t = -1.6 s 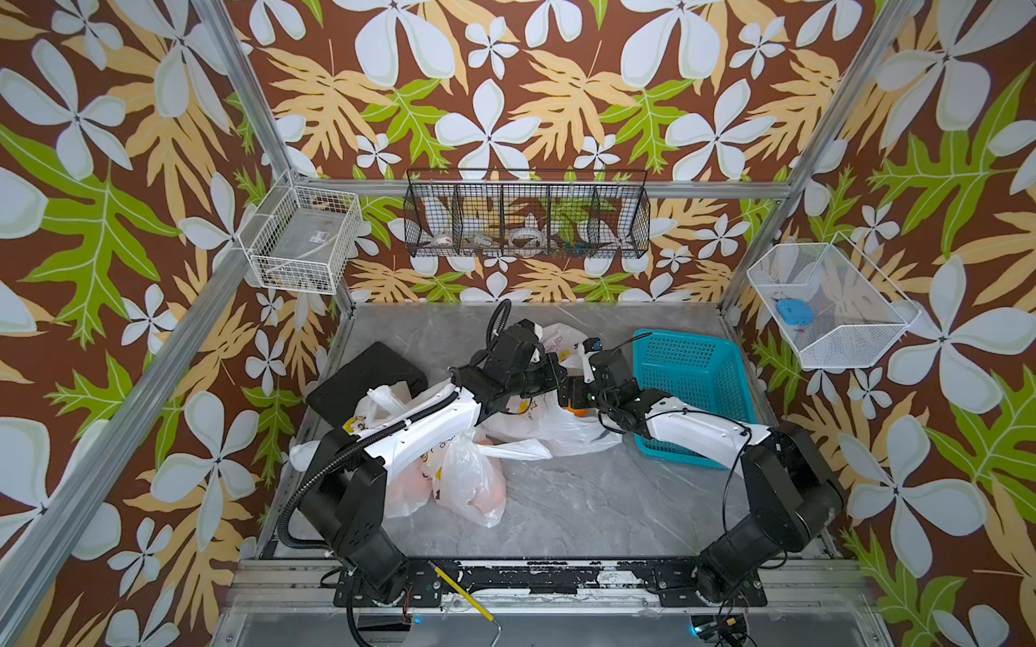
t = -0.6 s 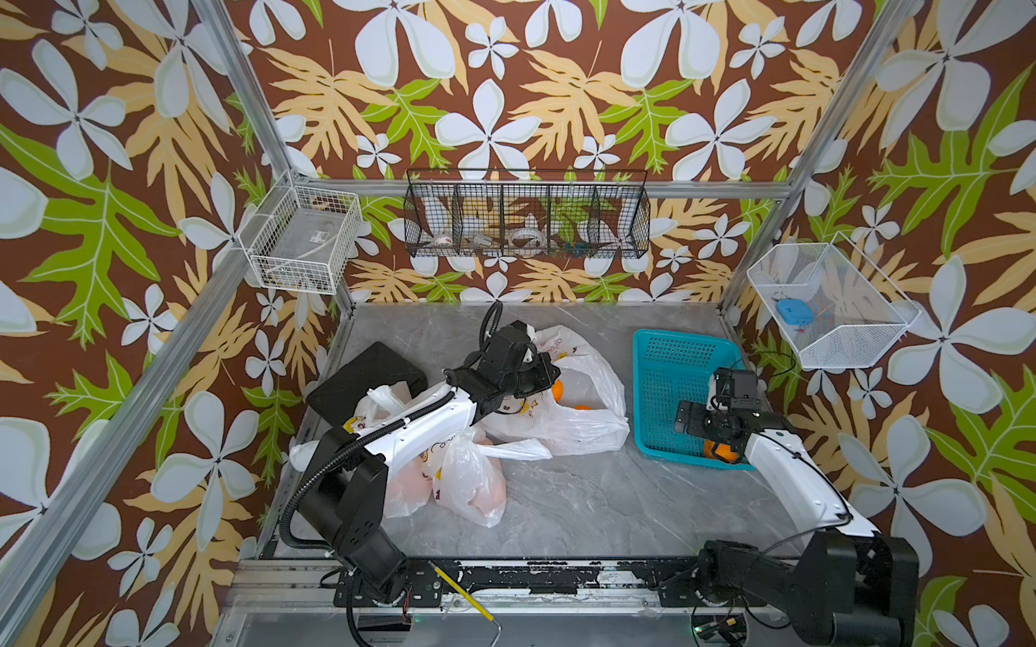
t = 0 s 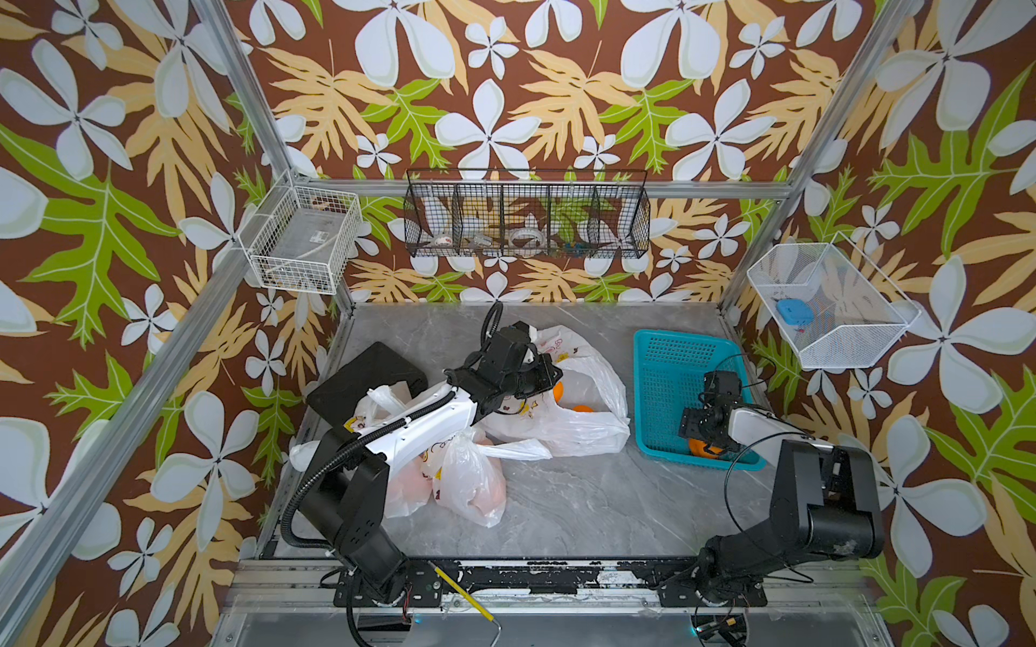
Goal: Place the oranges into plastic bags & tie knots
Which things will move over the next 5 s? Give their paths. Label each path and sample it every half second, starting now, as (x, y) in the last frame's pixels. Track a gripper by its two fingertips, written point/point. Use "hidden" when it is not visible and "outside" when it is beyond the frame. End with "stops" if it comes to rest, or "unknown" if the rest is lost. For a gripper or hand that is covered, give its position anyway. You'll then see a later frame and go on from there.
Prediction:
orange 2: (704, 443) (698, 443) (692, 440) (677, 420) (619, 417) (561, 414) (573, 425) stops
robot's left gripper: (560, 374)/(562, 373) (559, 376)/(561, 375) (561, 375)/(563, 375) (562, 377)/(564, 377) (563, 379)/(565, 378) (552, 377)/(554, 376) (550, 378)/(552, 377) (552, 377)/(554, 377) (554, 378)/(555, 377) (554, 376)/(556, 376) (541, 364)/(564, 374)
robot's right gripper: (688, 430)/(722, 439) (681, 431)/(721, 442) (680, 445)/(708, 453) (656, 405)/(678, 409) (564, 405)/(582, 403) (533, 410)/(558, 408) (595, 403)/(627, 399) (608, 414)/(643, 410) (599, 428)/(623, 426) (615, 418)/(617, 418) (626, 401)/(626, 401)

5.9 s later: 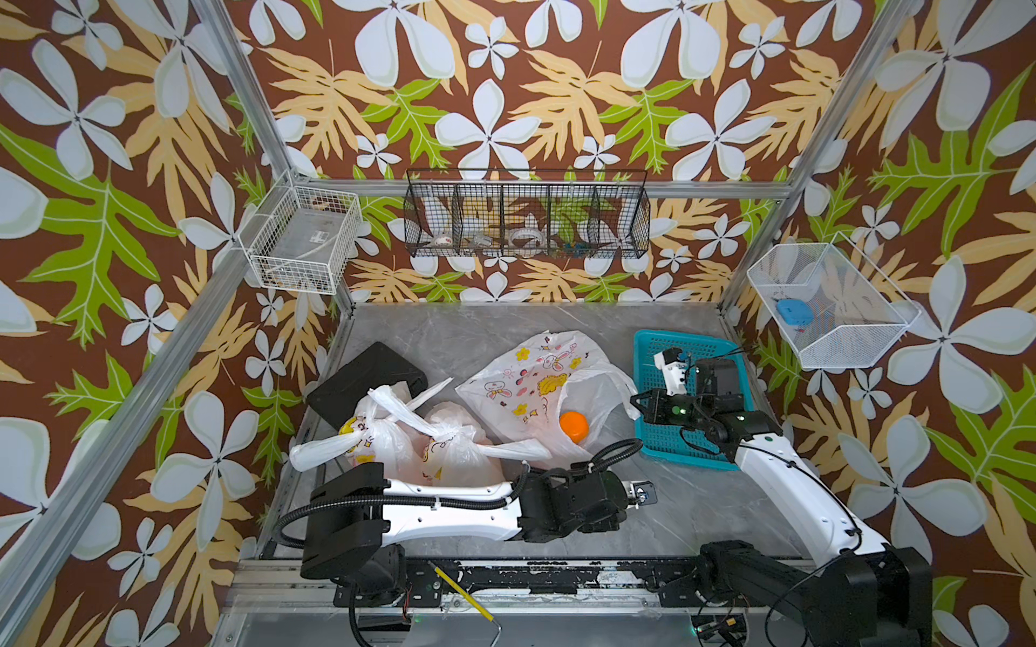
white printed plastic bag: (547, 395) (548, 396) (555, 396) (571, 389) (559, 398) (557, 398) (554, 398) (550, 397) (546, 396) (559, 416) (573, 430)
robot's left gripper: (605, 468)/(614, 507) (595, 467)/(599, 487) (583, 422)/(584, 424) (530, 329)/(532, 331) (521, 334)/(523, 335) (509, 324)/(511, 325) (505, 319)/(507, 320) (505, 319)/(507, 320) (504, 319)/(506, 320) (513, 323)/(515, 325) (522, 327)/(524, 329)
robot's right gripper: (631, 400)/(632, 400) (632, 402)/(632, 402) (637, 378)/(637, 378) (647, 335)/(655, 335) (675, 344)/(707, 331) (640, 427)/(660, 379) (623, 436)/(633, 396) (586, 426)/(588, 403) (558, 413)/(558, 406) (598, 349)/(598, 348) (624, 379)/(647, 345)

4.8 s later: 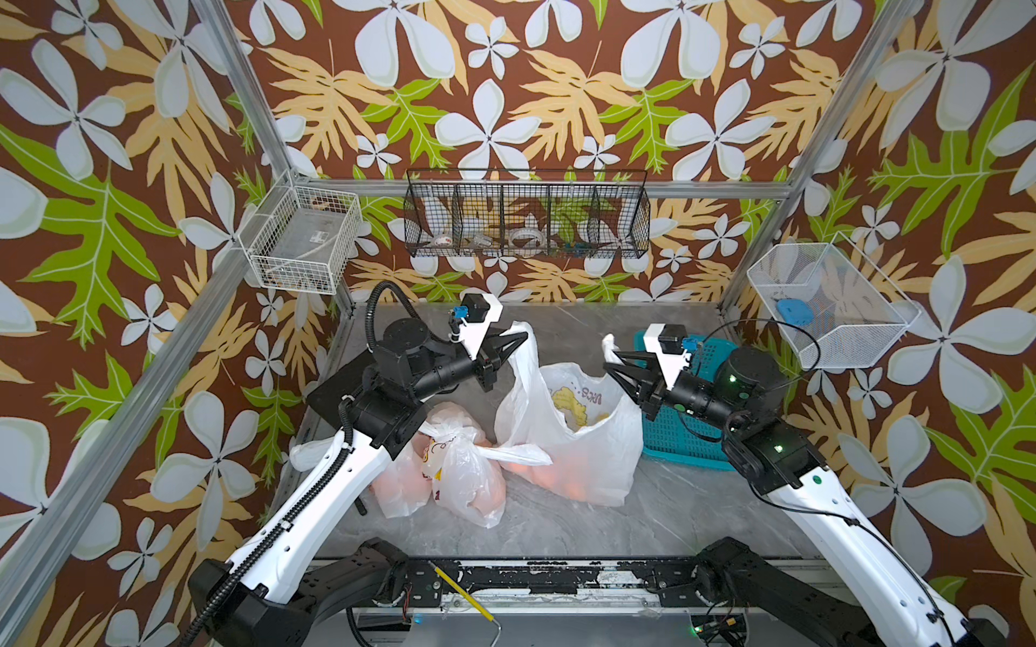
robot's left gripper: (525, 333)/(526, 335) (513, 320)/(515, 322) (506, 319)/(508, 320) (513, 320)/(514, 322) (514, 321)/(516, 322) (504, 303)/(523, 323) (484, 358)/(511, 389) (510, 328)/(541, 357) (536, 310)/(567, 336) (553, 325)/(578, 352) (549, 339)/(550, 341)
robot's right gripper: (604, 365)/(610, 355) (635, 399)/(666, 359) (641, 406)/(665, 374) (623, 403)/(638, 365) (616, 395)/(632, 360) (616, 382)/(616, 381) stops

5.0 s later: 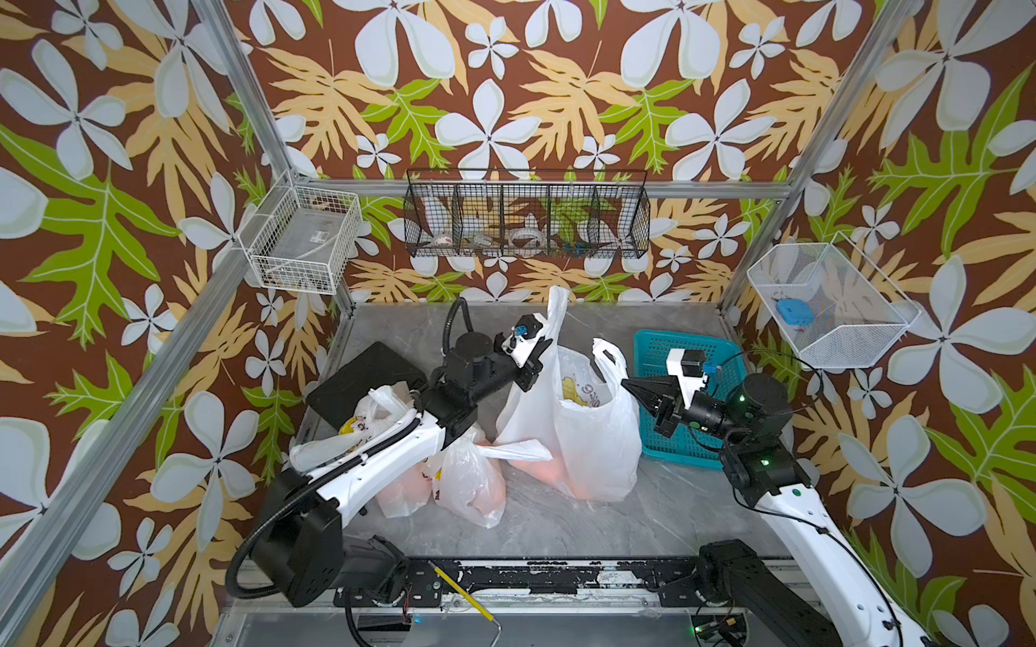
white printed plastic bag: (570, 417) (565, 437) stops
robot's left gripper: (549, 339)/(550, 341) (526, 388)/(527, 390) (539, 397)/(540, 400) (546, 405)/(546, 408) (547, 407)/(548, 410) (547, 408)/(548, 410) (547, 405)/(547, 407) (533, 392)/(541, 430) (549, 390)/(551, 413) (551, 398)/(551, 401) (549, 399)/(550, 402)
robot's right gripper: (623, 381)/(623, 380) (608, 405)/(608, 404) (590, 417)/(590, 416) (570, 410)/(570, 409) (567, 415)/(566, 396) (567, 418)/(567, 388) (558, 407)/(558, 400) (558, 404)/(558, 403) (559, 405)/(559, 404) (579, 400)/(579, 375) (570, 385)/(569, 346)

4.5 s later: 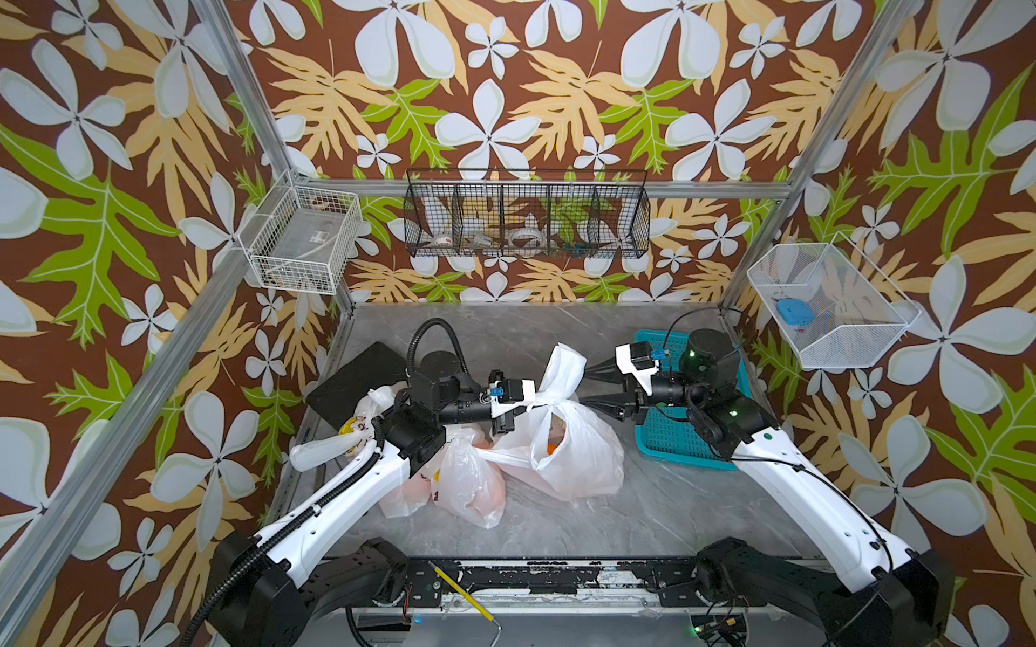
white printed plastic bag: (562, 440) (560, 440) (560, 439) (555, 432) (551, 430) (552, 429) (551, 430) (550, 430) (550, 430) (550, 427) (549, 419)
robot's left gripper: (551, 398)/(551, 401) (549, 399)/(550, 402) (548, 397)/(549, 400) (544, 372)/(545, 374) (537, 375)/(538, 377) stops
robot's right gripper: (579, 400)/(579, 375) (570, 385)/(569, 346) (560, 380)/(557, 349) (573, 396)/(573, 394) (572, 415)/(570, 390) (581, 353)/(588, 319) (563, 339)/(572, 308) (541, 401)/(545, 369) (530, 402)/(536, 381) (543, 385)/(547, 377) (562, 371)/(567, 364)

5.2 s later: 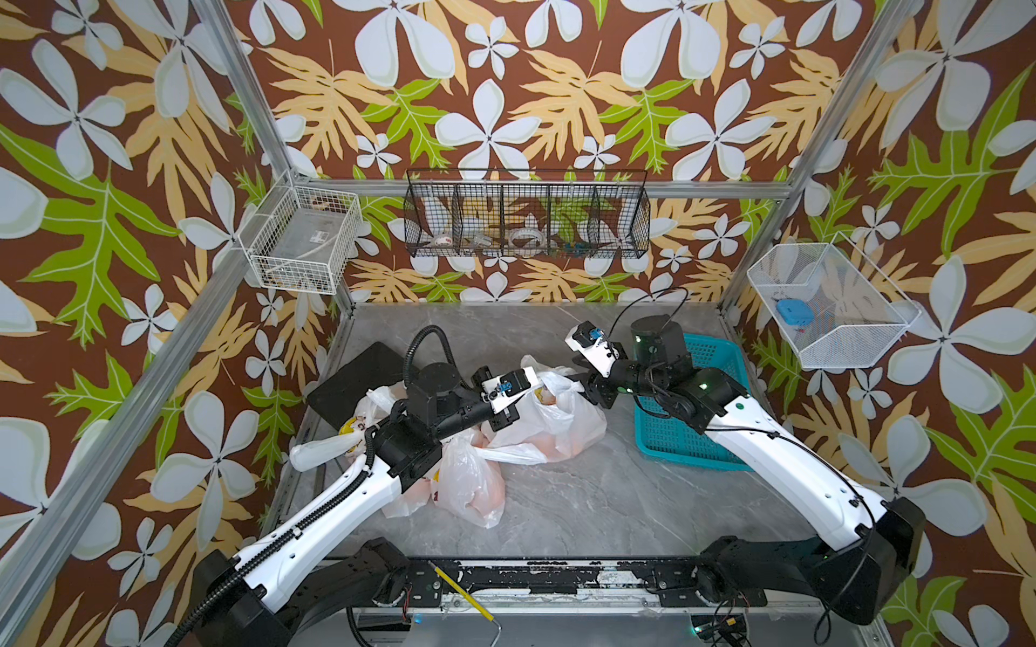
robot's left gripper: (536, 379)/(537, 381) (538, 378)/(539, 380) (539, 377)/(540, 379) (540, 379)/(541, 381) (539, 379)/(540, 381) (538, 379)/(539, 381) (538, 379)/(539, 381) (537, 378)/(538, 380) (555, 389)/(556, 391) (551, 406)/(565, 427) (508, 385)/(527, 402)
robot's right gripper: (561, 381)/(573, 362) (584, 355)/(601, 320) (548, 399)/(558, 361) (540, 387)/(549, 363) (535, 387)/(543, 363) (565, 385)/(577, 346) (540, 379)/(543, 365) (533, 377)/(533, 376) (539, 376)/(540, 376) (548, 375)/(549, 374) (552, 376)/(553, 375)

